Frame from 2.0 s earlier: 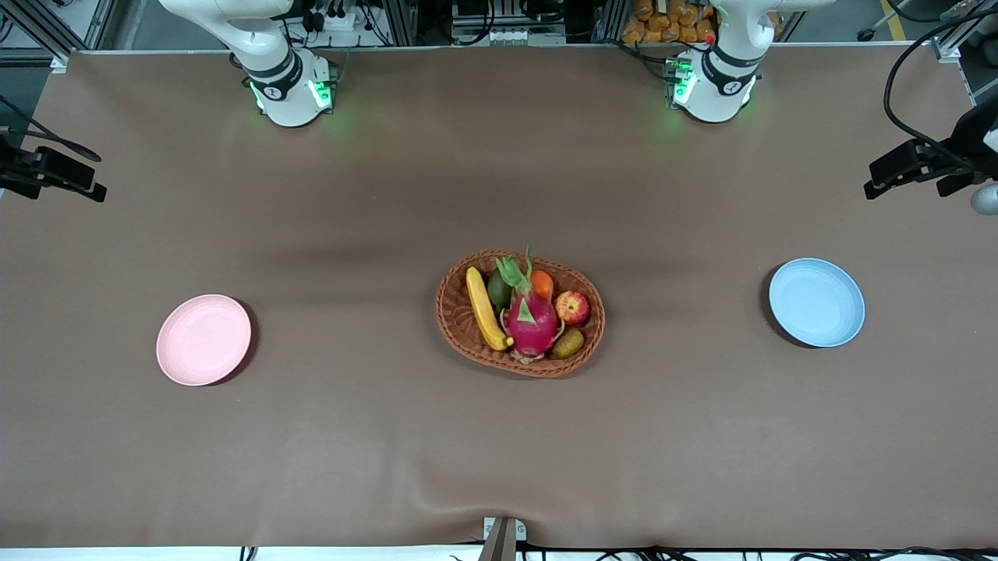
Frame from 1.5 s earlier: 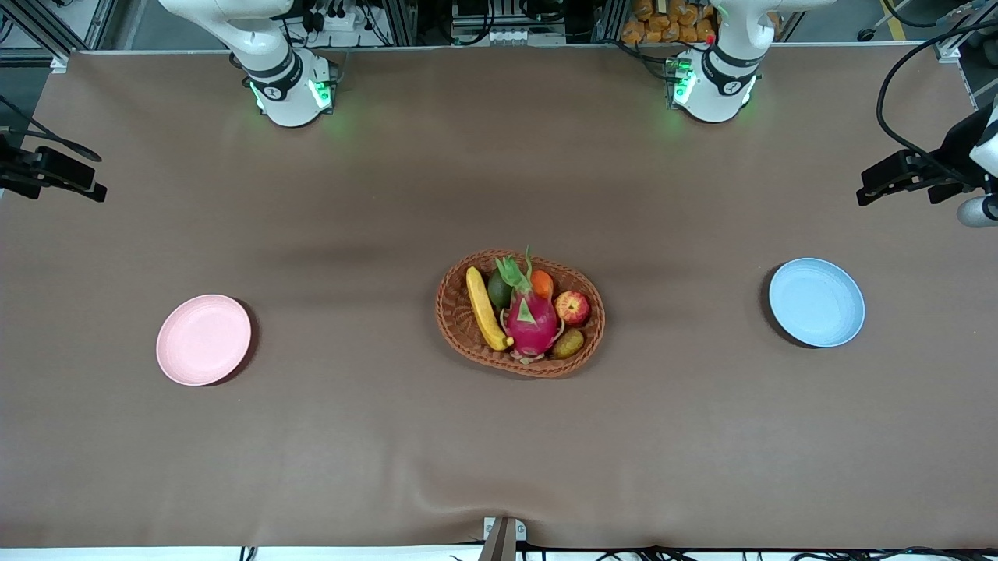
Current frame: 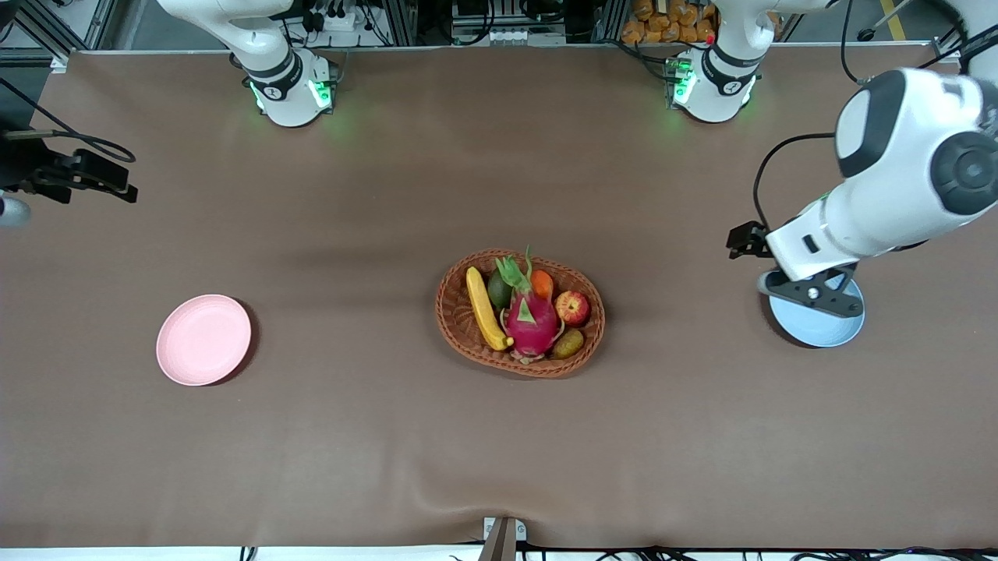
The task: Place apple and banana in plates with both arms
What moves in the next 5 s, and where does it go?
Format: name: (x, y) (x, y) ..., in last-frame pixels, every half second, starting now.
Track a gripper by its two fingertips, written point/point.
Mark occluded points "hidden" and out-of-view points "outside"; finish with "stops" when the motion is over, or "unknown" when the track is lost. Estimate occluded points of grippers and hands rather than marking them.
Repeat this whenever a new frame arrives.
red apple: (572, 307) (572, 307) (572, 307) (572, 307) (572, 307) (572, 307) hidden hidden hidden hidden (778, 282)
robot's left gripper: (733, 255)/(786, 272) (663, 276)/(708, 300) (617, 288)/(657, 314) (576, 287)/(612, 314) (571, 290)/(606, 317) (560, 290)/(593, 318) (559, 291)/(592, 318) (556, 298)/(584, 321) (563, 291)/(588, 312) (611, 267)/(643, 285) (711, 275)/(747, 285)
robot's right gripper: (73, 198)/(134, 196) (80, 201)/(140, 200) (85, 202)/(144, 200) (95, 205)/(153, 202) (154, 247)/(207, 242) (196, 265)/(248, 256) (211, 272)/(264, 261) (210, 271)/(263, 261) (211, 271)/(263, 260) (211, 269)/(264, 258) (219, 268)/(271, 257)

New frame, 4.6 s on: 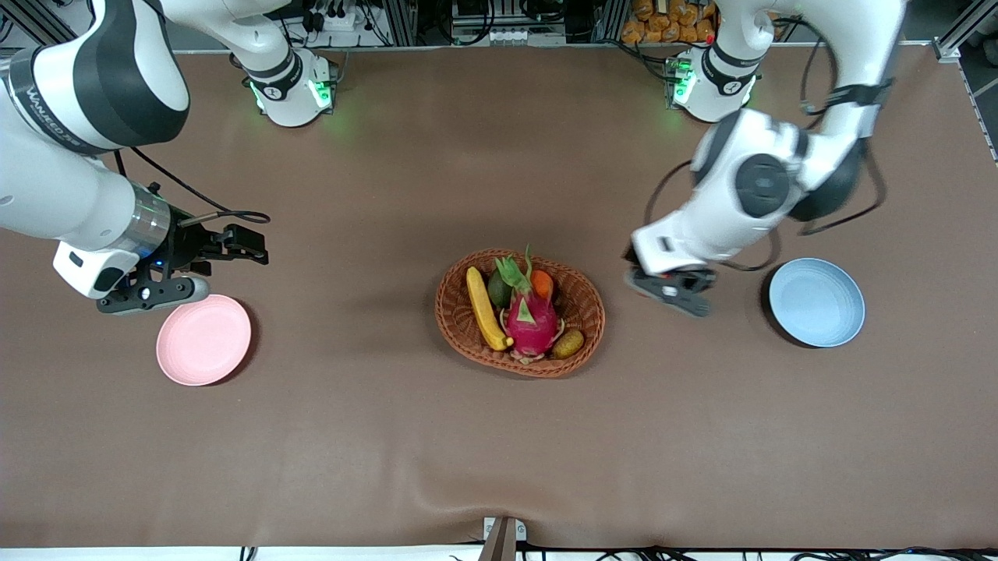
red apple: hidden (778, 282) (803, 283) (820, 286) stops
yellow banana: (485, 310) (485, 310) (485, 310) (485, 310) (485, 310) (485, 310) (485, 310) (485, 312) (456, 325) (359, 342) (249, 338)
robot's left gripper: (632, 269)/(666, 286) (728, 274)/(764, 284) (807, 277)/(842, 284) (812, 286)/(845, 291) (808, 287)/(841, 294) (803, 286)/(843, 294) (817, 285)/(860, 299) (844, 281)/(895, 299) (836, 282)/(886, 299) (840, 278)/(899, 290) (881, 256)/(947, 257)
robot's right gripper: (211, 269)/(264, 258) (228, 269)/(280, 256) (346, 301)/(391, 284) (426, 298)/(466, 277) (442, 295)/(478, 272) (451, 297)/(486, 274) (455, 292)/(484, 273) (462, 289)/(475, 281) (440, 295)/(456, 286) (350, 301)/(368, 295) (226, 296)/(243, 295)

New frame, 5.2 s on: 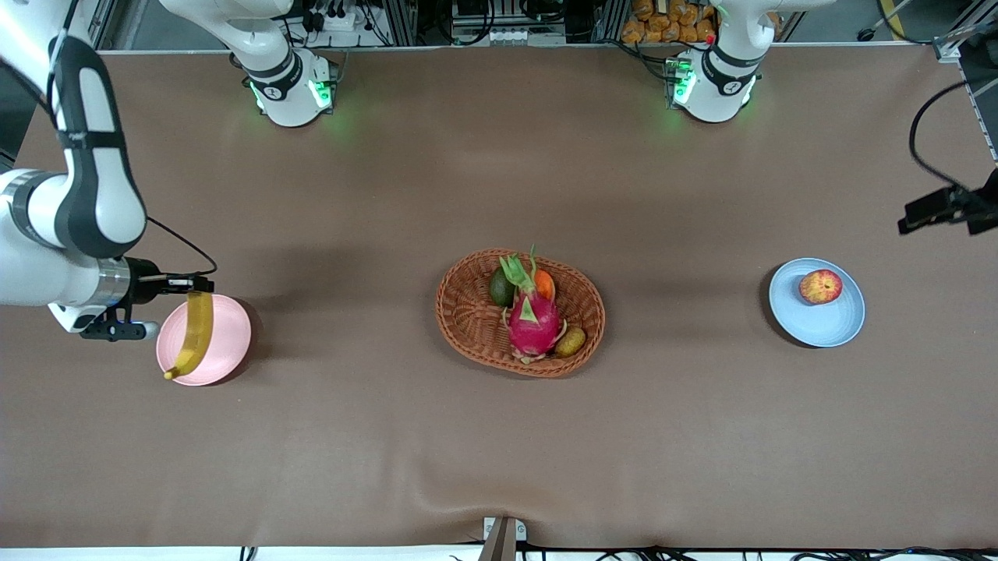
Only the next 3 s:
robot's left gripper: (903, 229)/(967, 228) (907, 185)/(973, 179) (916, 176)/(984, 168) (902, 177)/(968, 171) (895, 177)/(960, 172) stops
robot's right gripper: (196, 287)/(211, 287) (192, 291)/(207, 290) (154, 291)/(192, 286) (98, 236)/(151, 236) (33, 204)/(93, 205) (15, 191)/(74, 195) (17, 191)/(75, 197)

